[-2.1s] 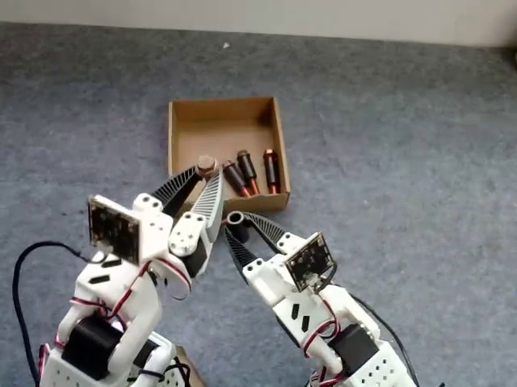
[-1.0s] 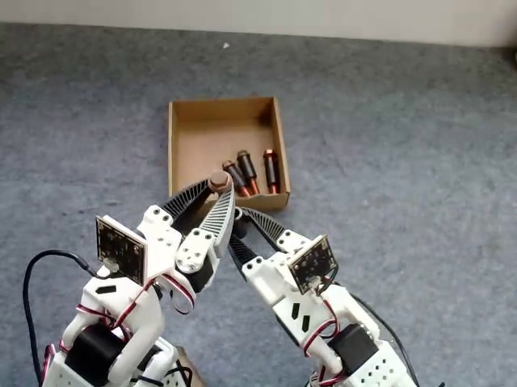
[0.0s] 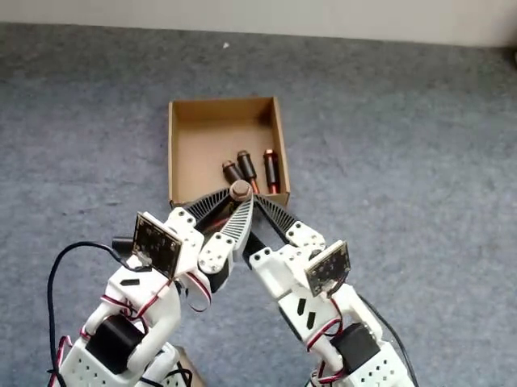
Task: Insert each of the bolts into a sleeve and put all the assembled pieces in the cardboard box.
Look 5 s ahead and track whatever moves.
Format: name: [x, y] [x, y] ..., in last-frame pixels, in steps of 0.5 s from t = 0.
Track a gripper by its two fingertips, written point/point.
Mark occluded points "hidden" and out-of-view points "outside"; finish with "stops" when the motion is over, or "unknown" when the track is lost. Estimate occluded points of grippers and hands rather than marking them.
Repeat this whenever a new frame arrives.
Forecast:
copper bolt: [242, 205] [251, 207] [274, 199] [301, 204] [303, 202] [301, 207] [287, 185] [270, 168] [258, 167] [258, 171] [255, 175]
black sleeve: [247, 210] [252, 207] [274, 197] [301, 201] [303, 199] [301, 204] [287, 181] [269, 164] [258, 163] [257, 170] [256, 178]
copper bolt with black sleeve: [236, 178] [236, 178] [236, 178] [236, 178] [236, 178] [236, 178] [236, 178] [236, 178] [235, 179] [232, 181] [225, 183]
copper bolt with black sleeve: [248, 172] [248, 172] [248, 172] [248, 172] [248, 172] [248, 172] [248, 172] [248, 172] [247, 172] [244, 172] [237, 174]
left gripper: [231, 189]/[252, 195] [238, 194]/[256, 203] [234, 194]/[260, 207] [194, 189]/[197, 193] [121, 214]/[129, 215] [115, 225]/[123, 226] [113, 229]/[121, 230] [116, 230]/[124, 231] stops
right gripper: [236, 207]/[255, 195] [241, 204]/[263, 190] [261, 193]/[287, 183] [288, 193]/[313, 191] [290, 191]/[314, 190] [288, 197]/[312, 195] [273, 177]/[296, 173] [255, 159]/[277, 154] [245, 157]/[265, 152] [246, 163]/[267, 156] [246, 168]/[271, 159]

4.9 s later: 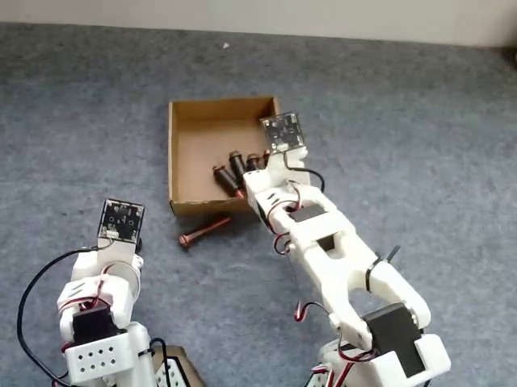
left gripper: [120, 231]/[128, 232] [100, 234]/[109, 235] [63, 247]/[72, 245] [47, 255]/[55, 252] stops
right gripper: [246, 167]/[269, 160] [236, 189]/[263, 176] [186, 226]/[207, 207] [146, 248]/[160, 224] [125, 256]/[135, 230] [122, 255]/[130, 233] [123, 253]/[130, 235] [151, 225]/[160, 210] [213, 242]/[226, 228] [254, 255]/[269, 244] [276, 263]/[292, 253]

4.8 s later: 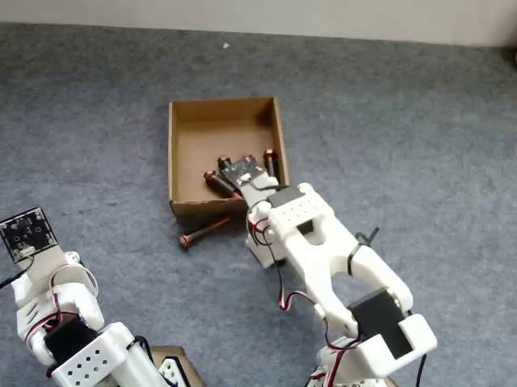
left gripper: [46, 255]/[55, 252] [46, 255]/[55, 252] [46, 255]/[55, 252] [50, 251]/[60, 248] [69, 240]/[81, 239] [103, 230]/[123, 233] [142, 222]/[172, 231] [158, 227]/[186, 239] [167, 234]/[190, 250] [167, 231]/[185, 246] [167, 228]/[180, 243]
right gripper: [275, 261]/[291, 251] [277, 266]/[293, 256] [279, 271]/[295, 261] [277, 255]/[294, 245] [285, 231]/[306, 226] [297, 217]/[320, 217] [307, 207]/[329, 210] stops

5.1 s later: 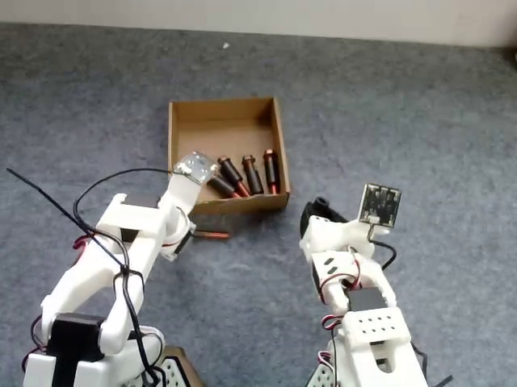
copper bolt: [200, 234] [201, 231] [202, 228] [201, 227] [200, 230] [198, 235] hidden hidden [181, 245] [181, 245] hidden
left gripper: [167, 227]/[179, 242] [165, 225]/[180, 241] [165, 221]/[180, 239] [168, 216]/[178, 235] [173, 214]/[179, 232] [179, 216]/[177, 231] [177, 221]/[175, 237] [174, 226]/[173, 244] [168, 230]/[182, 250] [171, 232]/[185, 252] [179, 233]/[191, 250]

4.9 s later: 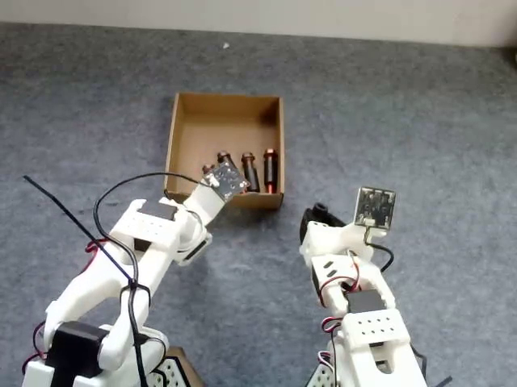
copper bolt: hidden hidden hidden hidden [187, 187] [185, 192] [184, 191] [187, 193] [218, 213] [228, 218] [233, 219]
black sleeve: [320, 214] [320, 214] [320, 214] [320, 213] [317, 208] [291, 207] [245, 236] [224, 253] [231, 247] [234, 246] [236, 245]
left gripper: [179, 233]/[191, 251] [182, 234]/[192, 247] [185, 231]/[194, 242] [184, 206]/[198, 215] [177, 175]/[197, 178] [174, 180]/[195, 183] [172, 179]/[193, 182] [174, 182]/[197, 184] [207, 198]/[228, 205] [218, 202]/[238, 210] [223, 203]/[243, 212]
right gripper: [308, 210]/[329, 214] [308, 210]/[329, 214] [308, 210]/[329, 214] [308, 210]/[329, 213] [305, 205]/[327, 207] [279, 204]/[301, 202] [232, 235]/[253, 224] [211, 253]/[231, 240] [218, 247]/[236, 234] [222, 246]/[240, 232] [225, 246]/[243, 232]

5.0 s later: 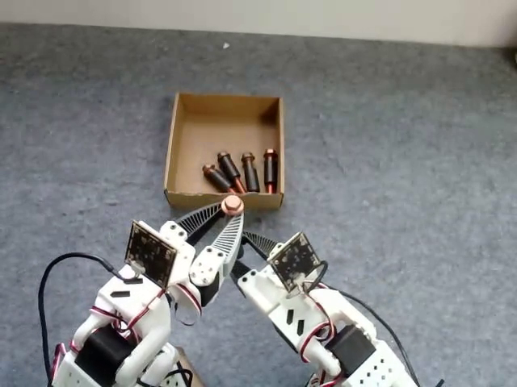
copper bolt: [233, 219] [229, 218] [223, 213] [229, 222] [241, 225] [278, 205] [268, 196] [248, 164] [235, 166] [222, 178] [225, 176]
black sleeve: [236, 245] [236, 245] [233, 244] [234, 236] [242, 225] [278, 205] [267, 194] [246, 163] [233, 163] [217, 173] [221, 173]
copper bolt with black sleeve: [220, 180] [220, 180] [220, 180] [220, 180] [220, 180] [220, 180] [220, 180] [220, 180] [220, 180] [211, 189] [209, 192]
copper bolt with black sleeve: [231, 172] [231, 172] [231, 172] [231, 172] [231, 172] [231, 172] [231, 172] [231, 172] [231, 172] hidden [242, 170]
left gripper: [223, 203]/[243, 212] [220, 202]/[240, 210] [212, 198]/[233, 204] [209, 204]/[239, 215] [202, 206]/[235, 218] [171, 190]/[189, 192] [166, 186]/[181, 185] stops
right gripper: [225, 246]/[243, 232] [225, 244]/[243, 232] [221, 244]/[239, 231] [223, 235]/[242, 223] [231, 224]/[251, 212] [265, 201]/[288, 194] [253, 191]/[276, 180] [233, 159]/[254, 148] [221, 156]/[240, 148] [226, 156]/[254, 141] [250, 168]/[279, 156]

